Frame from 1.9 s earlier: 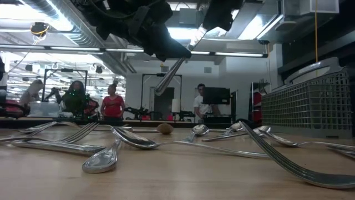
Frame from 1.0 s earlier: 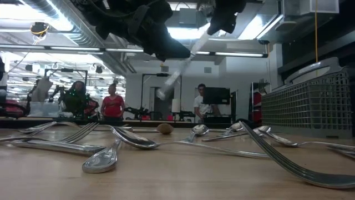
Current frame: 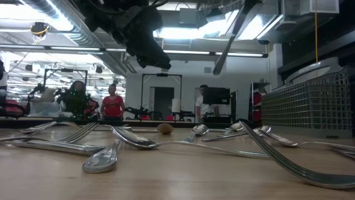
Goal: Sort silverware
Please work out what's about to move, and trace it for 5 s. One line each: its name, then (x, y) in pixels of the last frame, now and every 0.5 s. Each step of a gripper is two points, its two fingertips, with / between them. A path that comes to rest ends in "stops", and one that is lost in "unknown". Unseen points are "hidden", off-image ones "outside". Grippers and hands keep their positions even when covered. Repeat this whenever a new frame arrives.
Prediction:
silver table knife: (232, 37) (259, 39) (278, 58) (284, 77) (287, 89) (286, 93) stops
robot's left gripper: (170, 69)/(169, 64) (169, 71)/(168, 66) (169, 71)/(168, 66) (169, 71)/(168, 66) (169, 71)/(168, 66) (168, 71)/(167, 66) (130, 71)/(129, 64) (80, 95)/(80, 88) (58, 107)/(57, 103) (78, 104)/(77, 98) (93, 103)/(93, 99)
robot's right gripper: (247, 16)/(247, 16) (271, 16)/(271, 16) (301, 39)/(301, 39) (298, 45)/(298, 45) (301, 66)/(301, 66) (299, 69)/(301, 68) (295, 62)/(298, 62) (282, 43)/(285, 44) stops

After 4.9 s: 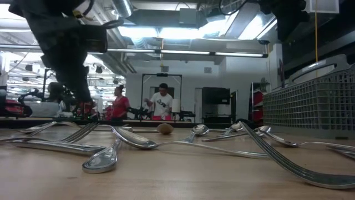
silver fork: (77, 127) (77, 127) (77, 127) (75, 126) (77, 124) (102, 108) (157, 71) (173, 46) (176, 37) (177, 31) (177, 29)
robot's left gripper: (90, 102)/(90, 99) (93, 108)/(93, 105) (86, 128)/(84, 128) (81, 138)/(80, 139) (85, 135)/(84, 135) (117, 117)/(117, 117) (176, 69)/(176, 68) (183, 47)/(183, 46) (186, 35)/(186, 34) (185, 34)/(185, 32) (186, 30)/(186, 28)
robot's right gripper: (282, 42)/(284, 44) (282, 42)/(284, 44) (282, 42)/(284, 44) (282, 42)/(284, 44) (282, 42)/(284, 44) (274, 40)/(275, 42) (256, 34)/(256, 36) (231, 14)/(230, 17) (212, 25)/(210, 27) (212, 22)/(209, 24) (220, 27)/(217, 29)

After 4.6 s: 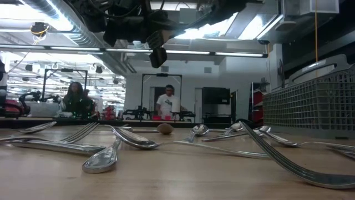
silver fork: (177, 30) (177, 29) (178, 29) (178, 28) (178, 29) (179, 29) (178, 29) (177, 32) (183, 38) (194, 44) (196, 45)
robot's left gripper: (186, 33)/(185, 31) (186, 30)/(186, 28) (186, 30)/(186, 28) (186, 30)/(186, 29) (186, 30)/(186, 29) (186, 31)/(186, 29) (186, 31)/(186, 28) (188, 35)/(186, 27) (186, 42)/(185, 36) (187, 47)/(186, 43) (180, 67)/(180, 64)
robot's right gripper: (214, 23)/(211, 25) (216, 26)/(213, 28) (207, 26)/(204, 29) (204, 17)/(200, 20) (199, 28)/(198, 30) (198, 28)/(197, 29) (197, 28)/(197, 28) (196, 30)/(196, 30) (203, 35)/(203, 35) (213, 36)/(213, 36) (216, 39)/(216, 39)

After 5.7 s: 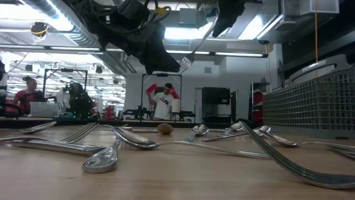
silver fork: (199, 46) (198, 46) (198, 46) (202, 38) (203, 37) (205, 36) (207, 23) (206, 5) hidden hidden hidden
robot's left gripper: (179, 72)/(180, 69) (179, 72)/(180, 70) (180, 71)/(180, 71) (185, 60)/(185, 60) (183, 51)/(183, 51) (180, 45)/(180, 45) (195, 20)/(195, 20) outside outside outside outside
robot's right gripper: (215, 38)/(215, 38) (213, 37)/(213, 37) (213, 36)/(213, 37) (244, 44)/(243, 48) (258, 28)/(258, 30) (222, 9)/(223, 12) (215, 8)/(214, 13) outside outside outside outside

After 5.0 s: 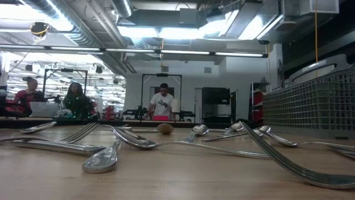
silver fork: hidden hidden hidden hidden hidden hidden hidden hidden (232, 20) (240, 42) (251, 59)
robot's left gripper: outside outside outside outside outside outside outside outside outside (169, 47)/(172, 51) (168, 62)/(171, 64)
robot's right gripper: outside outside outside outside outside outside outside outside (212, 1)/(212, 1) (231, 42)/(231, 42) (244, 45)/(244, 45)

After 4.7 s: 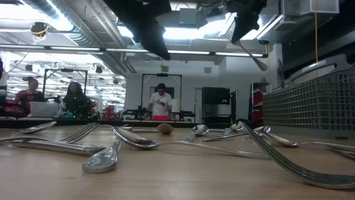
silver fork: (244, 48) (255, 65) (266, 83) (273, 94) (273, 96) (274, 100) stops
robot's left gripper: (168, 57)/(170, 60) (168, 62)/(171, 64) (168, 62)/(171, 64) (168, 62)/(171, 64) (168, 62)/(171, 64) (168, 62)/(171, 64) (168, 62)/(171, 64) (165, 64)/(168, 66) (133, 95)/(136, 96) (127, 118)/(132, 120) (124, 123)/(129, 125)
robot's right gripper: (235, 44)/(235, 44) (251, 52)/(251, 52) (257, 77)/(257, 77) (263, 83)/(264, 83) (264, 84)/(264, 84) (266, 81)/(269, 81) (271, 72)/(274, 71) (268, 67)/(271, 67) (257, 58)/(259, 61) (254, 57)/(256, 60) (253, 56)/(254, 59)

